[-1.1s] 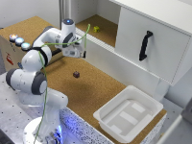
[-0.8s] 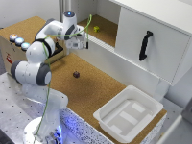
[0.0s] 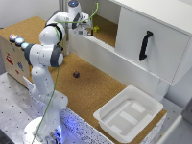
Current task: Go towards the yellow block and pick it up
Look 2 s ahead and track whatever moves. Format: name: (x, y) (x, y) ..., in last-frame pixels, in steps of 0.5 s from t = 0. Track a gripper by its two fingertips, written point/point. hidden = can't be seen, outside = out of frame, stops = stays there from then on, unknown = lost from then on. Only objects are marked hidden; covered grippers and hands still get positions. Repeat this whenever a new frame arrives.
gripper: (85, 29)/(74, 29) (89, 29)/(80, 26) (92, 27)/(83, 25) (93, 27)/(86, 23) (96, 26)/(89, 22)

